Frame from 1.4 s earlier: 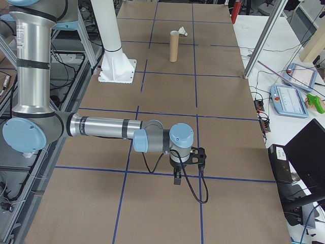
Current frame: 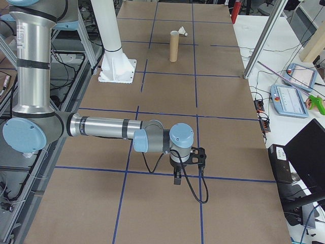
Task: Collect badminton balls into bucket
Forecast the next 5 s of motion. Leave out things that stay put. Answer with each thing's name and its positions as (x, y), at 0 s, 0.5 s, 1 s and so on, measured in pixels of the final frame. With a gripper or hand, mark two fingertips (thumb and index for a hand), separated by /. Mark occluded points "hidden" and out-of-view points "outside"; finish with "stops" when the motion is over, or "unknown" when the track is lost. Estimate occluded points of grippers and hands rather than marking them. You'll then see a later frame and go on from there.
white shuttlecock: (183, 32) (183, 32) (183, 32) (183, 32) (183, 32) (183, 32) (183, 32) (182, 31) (181, 31) (180, 28) (179, 23)
right gripper: outside outside outside (177, 23)/(181, 23) (177, 24)/(182, 23) (178, 27)/(183, 26) (179, 30)/(184, 29) (179, 30)/(183, 29) (180, 30)/(182, 29) (179, 27)/(181, 27) (178, 21)/(180, 21)

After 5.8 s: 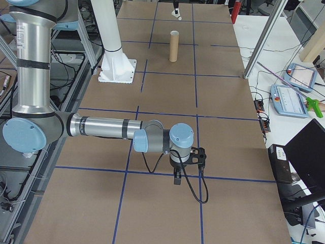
white shuttlecock: (177, 14) (180, 12) (184, 10) (187, 9) (187, 11) (181, 18) (177, 24) (176, 27) (175, 30) (175, 32) (175, 34)
right gripper: (176, 14)/(177, 14) (179, 12)/(180, 11) (182, 10)/(183, 9) (184, 9)/(186, 8) (185, 12)/(187, 10) (179, 18)/(182, 16) (174, 22)/(177, 21) (173, 25)/(177, 23) (172, 27)/(176, 25) (170, 29)/(175, 24) (170, 29)/(178, 21)

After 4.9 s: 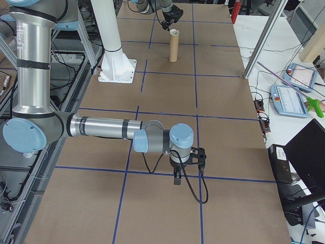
right gripper: (168, 30)/(176, 21) (180, 25)/(187, 17) (191, 21)/(197, 13) (200, 17)/(205, 11) outside outside outside outside outside outside outside
human hand: (315, 100)/(306, 103) (316, 99)/(307, 103) (317, 97)/(307, 103) (318, 97)/(307, 103) (318, 97)/(308, 102) (318, 97)/(309, 101) (318, 97)/(308, 102) (318, 97)/(308, 102) (319, 97)/(310, 101) (321, 97)/(312, 101) (322, 98)/(314, 100)

